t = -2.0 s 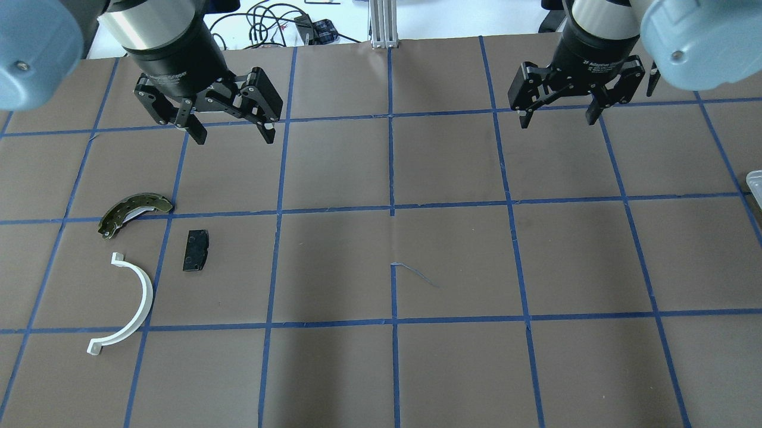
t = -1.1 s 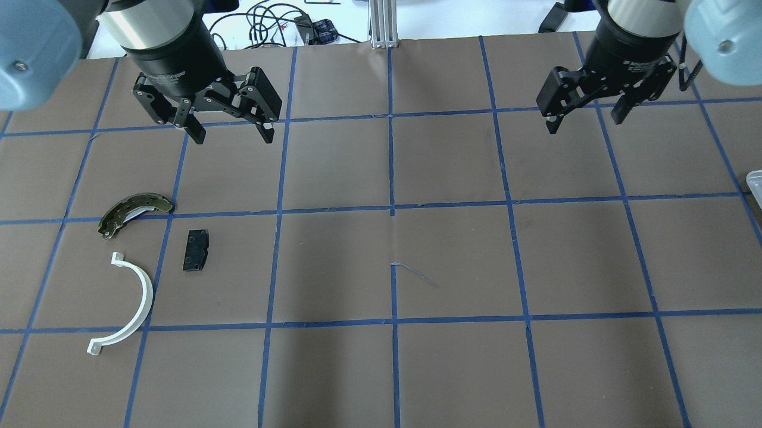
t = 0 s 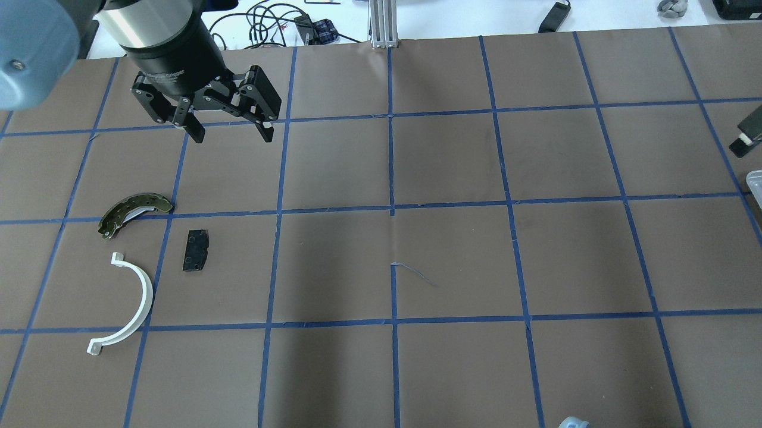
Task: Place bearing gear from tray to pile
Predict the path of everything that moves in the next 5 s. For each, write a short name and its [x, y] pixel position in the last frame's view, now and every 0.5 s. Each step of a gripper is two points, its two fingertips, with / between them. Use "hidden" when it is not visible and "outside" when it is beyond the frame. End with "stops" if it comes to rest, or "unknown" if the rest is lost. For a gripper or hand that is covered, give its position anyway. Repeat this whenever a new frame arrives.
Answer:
robot's right gripper: [741, 152]/outside outside outside outside outside outside outside outside outside outside [673, 176]/[680, 175]

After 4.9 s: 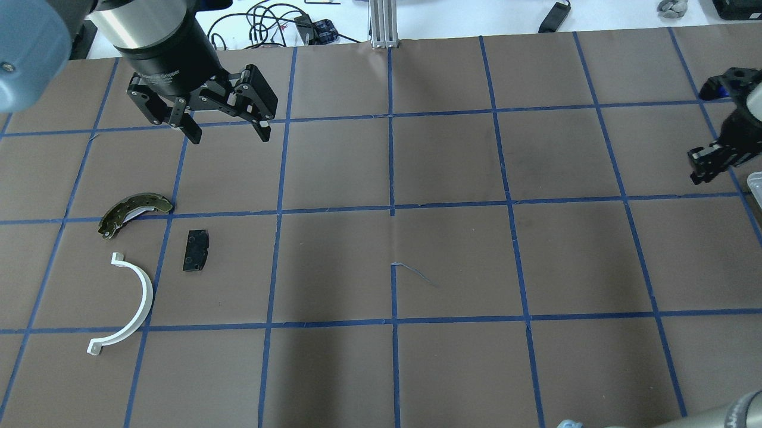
small black bearing gear: [701, 178] [553, 178] [435, 208] [383, 230] [368, 238] stops
robot's left gripper: [203, 139]/[266, 136] [203, 139]/[266, 136] [202, 138]/[265, 136] [200, 138]/[263, 136] [199, 140]/[261, 137] [218, 143]/[276, 142] [292, 175]/[338, 174] [335, 209]/[378, 207] [349, 229]/[391, 229] [351, 236]/[393, 237] [356, 237]/[387, 238]
robot's right gripper: [696, 179]/[704, 177] [552, 177]/[560, 176] [433, 208]/[440, 209] [382, 228]/[389, 230] [366, 228]/[393, 234] [420, 204]/[466, 206] [547, 187]/[594, 178] [635, 188]/[679, 173] [723, 203]/[753, 176] outside outside

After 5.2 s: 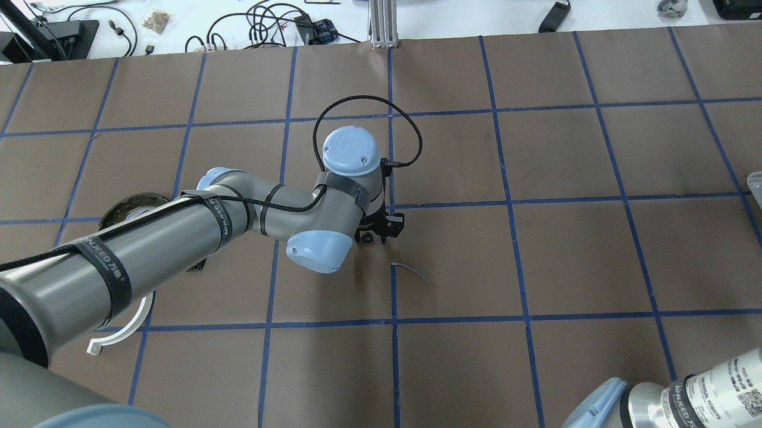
small black bearing gear: [368, 238] [364, 235] [338, 218] [249, 212] [180, 221] [175, 225] stops
robot's left gripper: [357, 238]/[385, 239] [365, 238]/[376, 239] [337, 217]/[348, 217] [251, 208]/[262, 209] [176, 223]/[186, 224] [170, 226]/[180, 227] [164, 218]/[194, 221] [160, 179]/[201, 181] [135, 155]/[187, 151] [178, 159]/[236, 157] [203, 147]/[261, 147]

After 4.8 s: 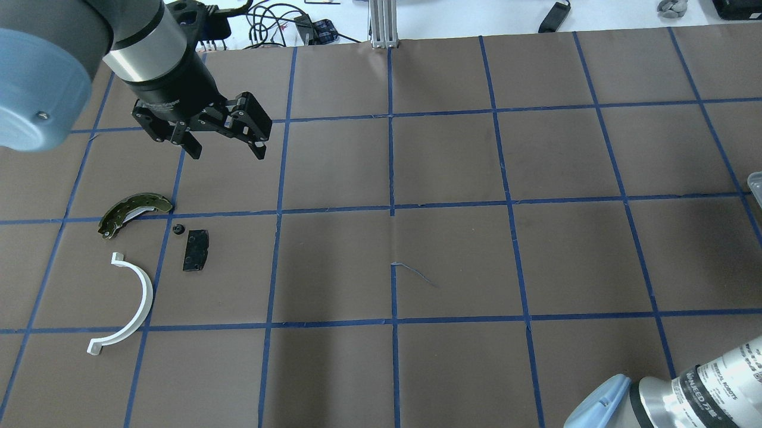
robot's right gripper: outside outside outside outside [697, 196]/[703, 189] [622, 190]/[631, 185] [555, 203]/[564, 200] [474, 225]/[485, 223] [413, 225]/[424, 224] [386, 224]/[396, 224] [376, 233]/[387, 234]

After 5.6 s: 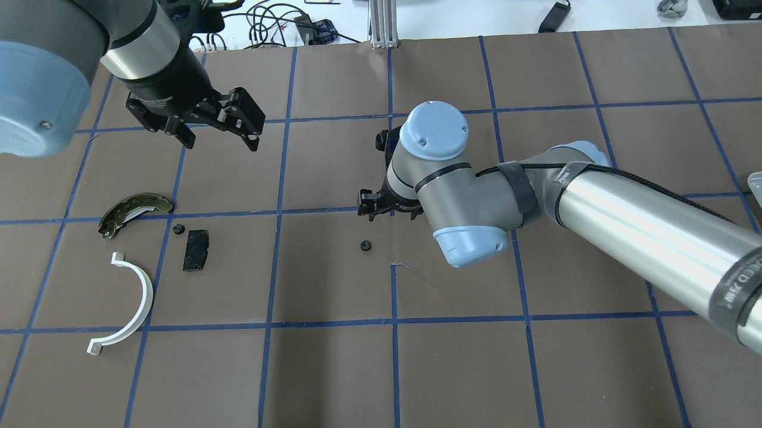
small black bearing gear: [366, 246] [366, 246] [366, 246] [366, 246] [366, 246] [366, 246] [365, 244] [364, 241] [359, 237] [295, 220] [202, 223]
robot's left gripper: [196, 144]/[254, 145] [201, 139]/[258, 139] [242, 162]/[296, 158] [308, 186]/[357, 183] [333, 223]/[377, 220] [337, 241]/[377, 240] [343, 245]/[379, 244] [352, 247]/[374, 247] [358, 237]/[369, 237] [292, 213]/[302, 215] [191, 224]/[202, 225]
robot's right gripper: [374, 218]/[409, 217] [452, 198]/[496, 186] [528, 164]/[579, 151] [542, 137]/[601, 132] [542, 136]/[600, 135] [542, 137]/[601, 135] [542, 138]/[601, 137] [547, 139]/[606, 137] [542, 142]/[600, 141] [533, 130]/[592, 131] [522, 127]/[587, 124]

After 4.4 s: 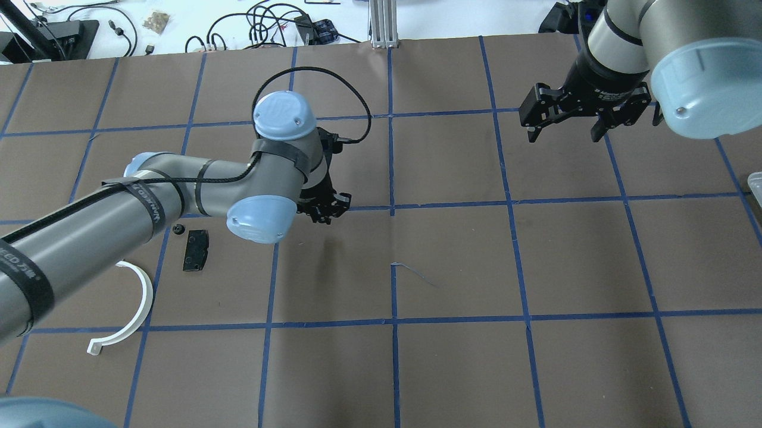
small black bearing gear: [321, 220] [218, 221] [174, 233] [169, 244] [174, 248] stops
robot's left gripper: [317, 219]/[327, 220] [215, 218]/[226, 219] [157, 239]/[168, 239] [167, 244]/[178, 243] [173, 247]/[183, 247] [168, 248]/[178, 248] [153, 242]/[185, 242] [146, 198]/[190, 198] [176, 154]/[236, 149] [210, 149]/[272, 147] [196, 133]/[257, 129]
robot's right gripper: [533, 137]/[592, 137] [528, 122]/[592, 120] [540, 139]/[608, 131] [549, 139]/[619, 130] [551, 138]/[623, 128] [551, 137]/[622, 127] [551, 136]/[622, 127] [551, 136]/[622, 127] [551, 137]/[622, 128] [550, 137]/[622, 128] [538, 137]/[607, 130]

